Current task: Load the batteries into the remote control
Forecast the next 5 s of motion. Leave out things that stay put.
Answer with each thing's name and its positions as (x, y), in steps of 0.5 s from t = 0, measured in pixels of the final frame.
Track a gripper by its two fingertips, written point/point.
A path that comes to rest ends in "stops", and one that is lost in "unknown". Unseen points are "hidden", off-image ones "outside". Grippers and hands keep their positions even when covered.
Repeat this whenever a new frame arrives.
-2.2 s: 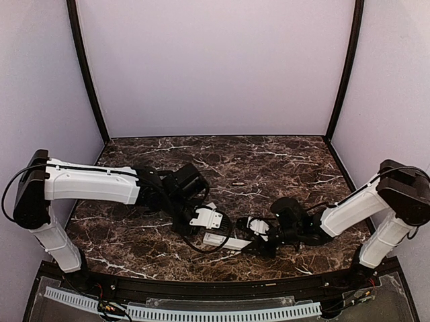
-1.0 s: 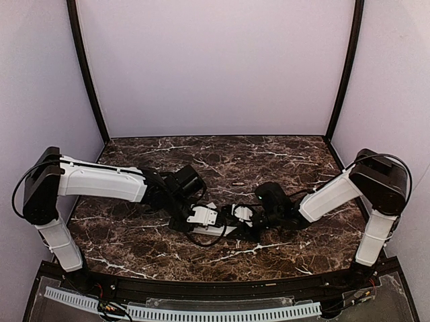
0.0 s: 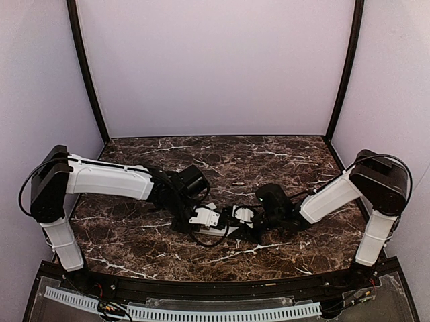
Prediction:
small battery: hidden hidden hidden (201, 230) (207, 222) (211, 225) stops
left gripper: (191, 232)/(195, 230) (192, 232)/(196, 230) (191, 234)/(195, 232) (185, 222)/(189, 220) (191, 205)/(194, 201) (199, 217)/(201, 214) (203, 222)/(206, 219) stops
right gripper: (228, 236)/(234, 225) (230, 235)/(234, 225) (229, 239)/(234, 227) (229, 239)/(235, 228) (232, 233)/(239, 224) (236, 238)/(243, 227) stops

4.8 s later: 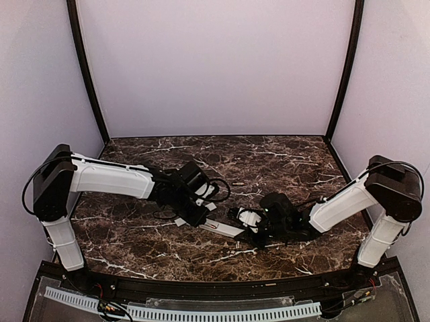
left gripper: (202, 225)/(206, 222) (202, 225)/(206, 222) (202, 225)/(206, 222) (204, 231)/(208, 228) (206, 227)/(210, 225) (208, 225)/(211, 222) (209, 228)/(212, 225) (211, 207)/(217, 202) (207, 188)/(213, 183) (204, 179)/(210, 174) (201, 181)/(207, 175)
right gripper: (234, 238)/(242, 228) (234, 238)/(242, 228) (234, 238)/(242, 228) (234, 238)/(242, 228) (234, 238)/(242, 228) (234, 238)/(242, 228) (234, 239)/(242, 228) (238, 233)/(245, 219) (249, 203)/(245, 192) (248, 188)/(242, 180) (238, 189)/(236, 183)

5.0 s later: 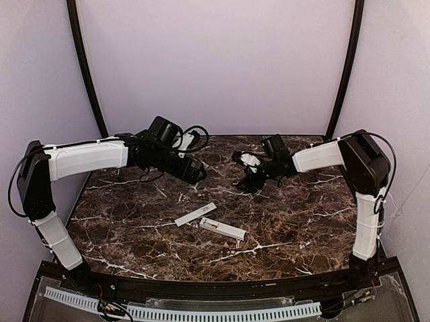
small battery: (238, 184) (238, 185) (239, 186) (239, 187) (240, 189) hidden (224, 206) (220, 209) (214, 211) (214, 215) (214, 219)
left gripper: (201, 180)/(207, 175) (199, 182)/(204, 176) (197, 182)/(202, 176) (194, 181)/(199, 175) (192, 180)/(198, 174) (191, 181)/(197, 174) (185, 181)/(190, 175) (182, 183)/(187, 176) stops
right gripper: (239, 188)/(236, 183) (237, 191)/(235, 186) (235, 191)/(234, 187) (234, 191)/(233, 186) (236, 192)/(235, 188) (236, 194)/(235, 191) (229, 204)/(228, 200) (222, 211)/(220, 207) (217, 214)/(215, 210) (216, 218)/(215, 213) (216, 221)/(214, 217)

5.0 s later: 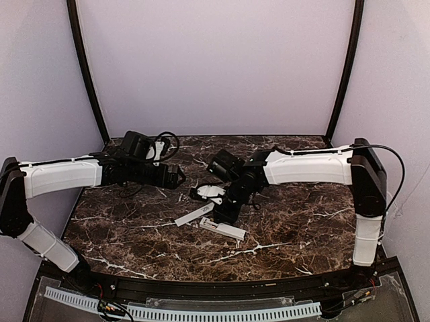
left gripper: (181, 184)/(186, 178) (181, 184)/(185, 177) (177, 181)/(182, 174) (177, 181)/(182, 174) (177, 184)/(181, 178) (178, 194)/(182, 190) (192, 212)/(196, 209) (198, 217)/(200, 215) (202, 220)/(205, 217) stops
right gripper: (216, 221)/(214, 217) (214, 218)/(212, 215) (213, 222)/(210, 219) (212, 223)/(210, 220) (216, 219)/(213, 215) (224, 210)/(222, 206) (222, 219)/(220, 216) (221, 225)/(219, 223) (219, 225)/(217, 223) stops

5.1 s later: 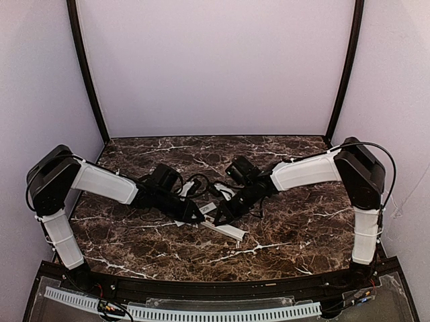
left gripper: (202, 221)/(205, 219) (202, 222)/(205, 219) (202, 222)/(205, 219) (202, 222)/(205, 219) (202, 222)/(205, 219) (202, 222)/(205, 219) (202, 217)/(205, 213) (205, 211)/(208, 208) stops
right gripper: (215, 226)/(213, 223) (214, 220)/(212, 218) (217, 223)/(215, 220) (218, 224)/(216, 221) (218, 222)/(216, 219) (215, 221)/(213, 219) (218, 222)/(216, 219) (233, 226)/(230, 223) (238, 225)/(234, 222) (243, 224)/(237, 220) (248, 223)/(241, 218)

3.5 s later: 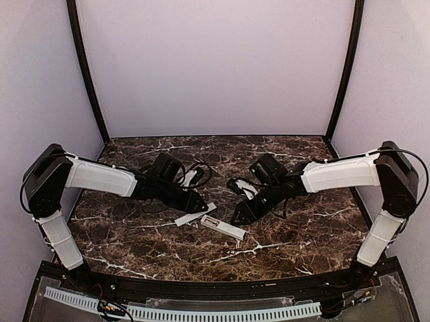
white remote control: (223, 227) (223, 228) (223, 229) (223, 231) (223, 232) (223, 233) (223, 234) stops
small battery: (211, 223) (212, 226) (212, 228) (213, 231) (213, 234) (214, 236) (214, 239) (215, 241) (215, 244) stops
small battery: (212, 221) (212, 223) (212, 226) (213, 229) (213, 231) (213, 234) (213, 237) (213, 239) (213, 242) stops
right gripper: (233, 226)/(230, 223) (238, 225)/(234, 222) (243, 224)/(237, 220) (248, 223)/(241, 218) (253, 222)/(244, 216) (258, 220)/(248, 215) (263, 219)/(251, 213) (268, 218)/(255, 211) (273, 217)/(258, 209) (275, 217)/(259, 209) (263, 211)/(247, 204)

